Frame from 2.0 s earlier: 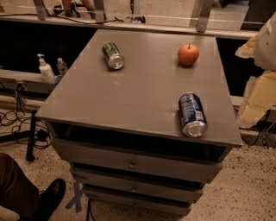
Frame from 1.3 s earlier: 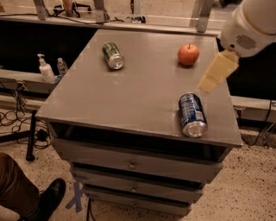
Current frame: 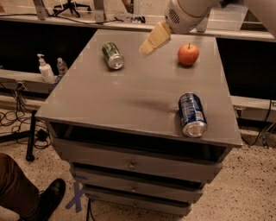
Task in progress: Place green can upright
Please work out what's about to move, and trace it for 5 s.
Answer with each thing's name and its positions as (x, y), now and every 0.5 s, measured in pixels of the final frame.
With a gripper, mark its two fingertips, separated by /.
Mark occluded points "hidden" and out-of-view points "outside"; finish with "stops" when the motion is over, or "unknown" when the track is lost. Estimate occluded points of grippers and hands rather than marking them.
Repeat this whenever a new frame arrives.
green can: (113, 56) (113, 56) (113, 56) (113, 56) (113, 56) (113, 56) (113, 56) (113, 56) (113, 56) (116, 52) (119, 45)
robot gripper: (142, 54)/(173, 27) (130, 49)/(167, 28) (118, 44)/(161, 29) (106, 40)/(153, 31) (94, 39)/(141, 32) (90, 44)/(137, 38) (89, 49)/(133, 42) (92, 54)/(131, 45) (94, 58)/(128, 47) (104, 56)/(124, 47) (108, 47)/(127, 38)

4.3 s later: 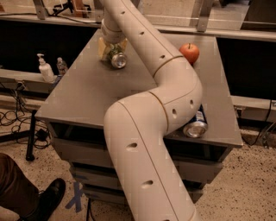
green can: (115, 54) (118, 47) (122, 37) (126, 29) (133, 31) (139, 31) (145, 27) (151, 24) (156, 28) (158, 35) (158, 38)
robot gripper: (103, 60)/(123, 50) (107, 50)/(126, 41) (110, 36)/(128, 29) (113, 25)/(129, 18) (119, 23)/(131, 16) (125, 20)/(133, 13) (130, 17)/(136, 10) (136, 15)/(142, 8) (141, 21)/(147, 13) (144, 29)/(150, 21) (145, 33)/(150, 24)

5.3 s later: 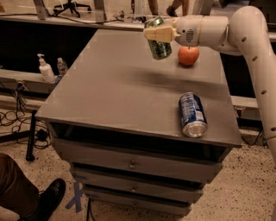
green can: (158, 38) (160, 41) (166, 44) (173, 49) (179, 55) (183, 58) (185, 61) (187, 66) (190, 71) stops
robot gripper: (144, 33)/(150, 24) (148, 36)/(154, 26) (157, 40)/(165, 28) (163, 46)/(172, 33) (170, 51)/(180, 38) (174, 54)/(184, 42) (176, 57)/(187, 45) (178, 62)/(188, 47) (181, 72)/(190, 47) (188, 78)/(200, 48) (207, 70)/(223, 36)

